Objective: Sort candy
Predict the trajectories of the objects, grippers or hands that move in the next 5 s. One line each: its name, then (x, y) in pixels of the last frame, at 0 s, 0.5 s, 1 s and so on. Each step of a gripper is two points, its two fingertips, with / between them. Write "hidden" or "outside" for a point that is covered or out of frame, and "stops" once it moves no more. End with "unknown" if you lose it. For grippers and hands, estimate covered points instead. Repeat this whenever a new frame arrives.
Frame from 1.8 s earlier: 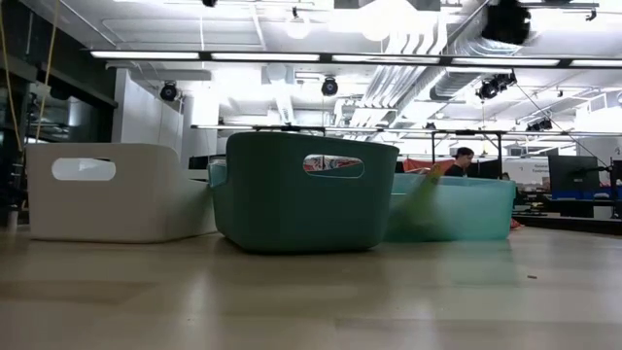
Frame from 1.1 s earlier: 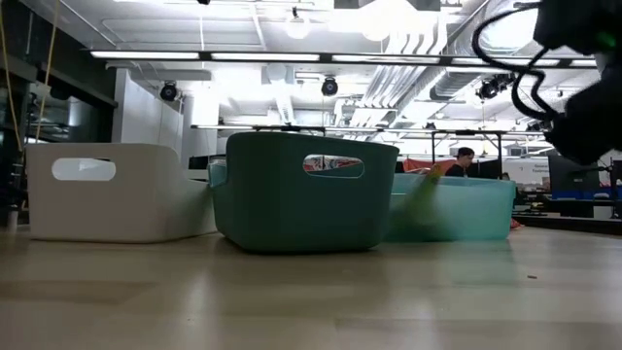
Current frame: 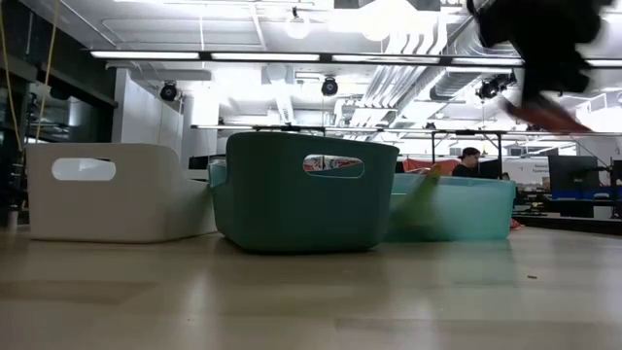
red candy packet: (546, 117) hidden (319, 16) hidden hidden hidden hidden hidden hidden hidden hidden
robot's right gripper: (514, 108)/(515, 109) outside outside (299, 88)/(306, 109) outside/(301, 28) (305, 21)/(315, 46) (308, 29)/(319, 54) (314, 40)/(325, 65) (323, 5)/(328, 38) outside outside

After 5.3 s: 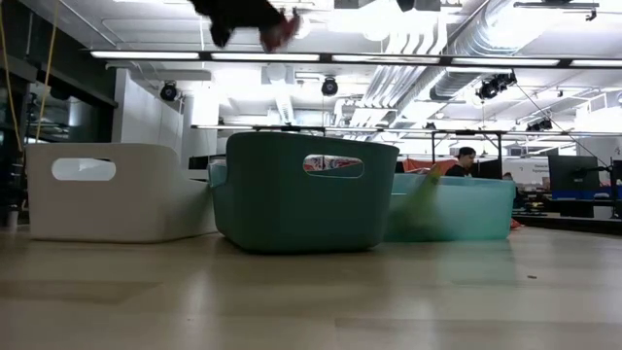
red candy packet: hidden hidden hidden hidden hidden hidden hidden (383, 54) (354, 44) (325, 33) (302, 24)
robot's left gripper: (284, 27)/(284, 26) (288, 138)/(292, 131) (265, 21)/outside outside (230, 19)/(240, 2) (225, 27)/(235, 14) outside (222, 11)/outside (232, 12)/outside (242, 3)/outside (239, 10)/outside
robot's right gripper: outside outside outside/(354, 5) (372, 103)/(398, 113) (388, 197)/(413, 201) (390, 217)/(409, 219) (383, 149)/(384, 150) (384, 56)/(385, 57) (349, 14)/(349, 15) outside (298, 56)/(301, 66)

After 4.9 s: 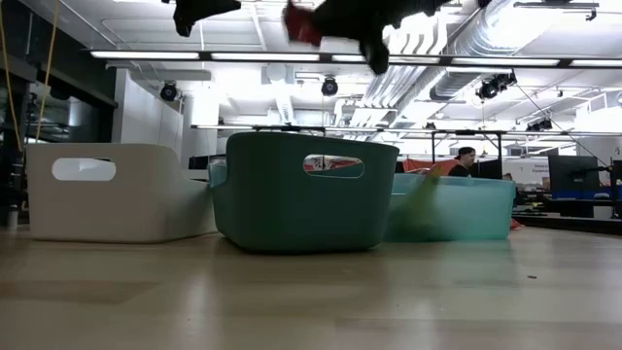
red candy packet: hidden hidden hidden hidden hidden hidden hidden (193, 104) (232, 33) hidden hidden
robot's left gripper: (240, 5)/outside (235, 25)/(236, 3) (188, 86)/(201, 83) (137, 166)/(155, 173) (131, 188)/(147, 196) (125, 196)/(137, 205) (137, 206)/(137, 206) (184, 118)/(184, 118) (229, 17)/(229, 17) outside outside
robot's right gripper: (303, 29)/(304, 34) (292, 81)/(302, 102) (290, 40)/(300, 61) (292, 44)/(305, 68) (294, 44)/(308, 69) (294, 40)/(308, 67) (302, 42)/(315, 68) (293, 32)/(306, 54) outside/(340, 7) outside/(361, 0) outside

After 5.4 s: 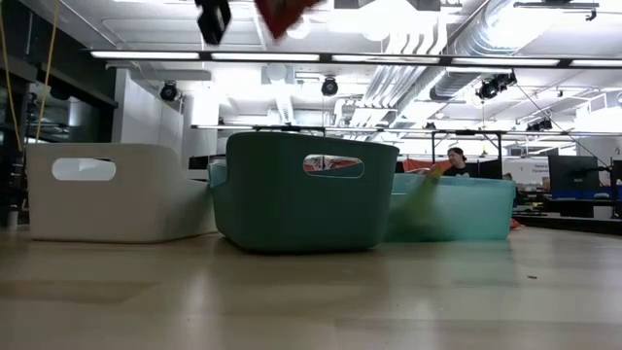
red candy packet: (284, 10) (234, 147) (224, 175) stops
orange candy packet: hidden hidden hidden hidden hidden hidden hidden hidden (454, 87) (260, 44) (155, 24)
robot's left gripper: outside (275, 95)/(277, 80) (268, 3)/outside outside outside outside outside outside outside outside outside
robot's right gripper: outside outside outside outside outside/(604, 102) outside outside outside (375, 12)/(375, 12) (244, 14)/(244, 14) outside

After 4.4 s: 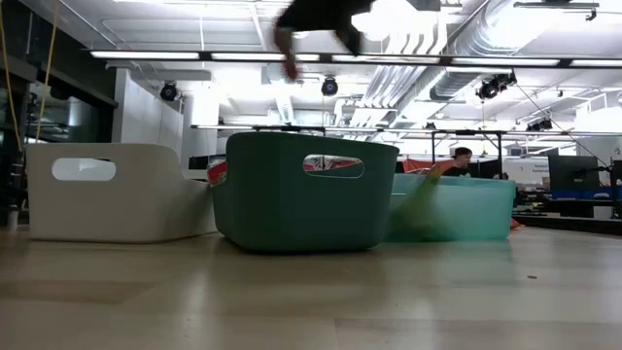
orange candy packet: (287, 52) (154, 12) (160, 72) hidden hidden hidden hidden hidden hidden hidden hidden
robot's left gripper: outside outside outside outside outside outside (189, 46)/(202, 39) (124, 158)/(137, 162) (109, 200)/(120, 208) (110, 212)/(118, 220) (168, 155)/(169, 155)
robot's right gripper: (278, 26)/(278, 27) outside (155, 39)/(157, 41) (154, 31)/(171, 55) (300, 11)/(305, 32) (394, 56)/(400, 78) (394, 46)/(402, 72) stops

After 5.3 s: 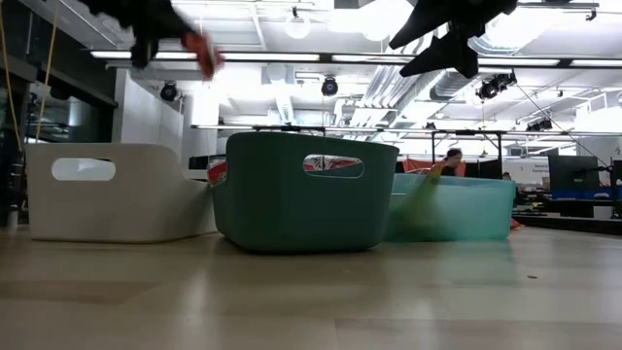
orange candy packet: (203, 52) (196, 13) (150, 119) hidden hidden hidden hidden hidden hidden hidden hidden
robot's left gripper: (200, 42)/(200, 42) outside (154, 105)/(154, 104) (148, 123)/(145, 104) outside outside outside outside outside outside outside
robot's right gripper: (391, 49)/(401, 74) (391, 49)/(400, 74) (391, 49)/(401, 74) (391, 49)/(401, 74) (392, 51)/(401, 75) (393, 52)/(402, 75) (396, 56)/(404, 79) (399, 61)/(408, 83) stops

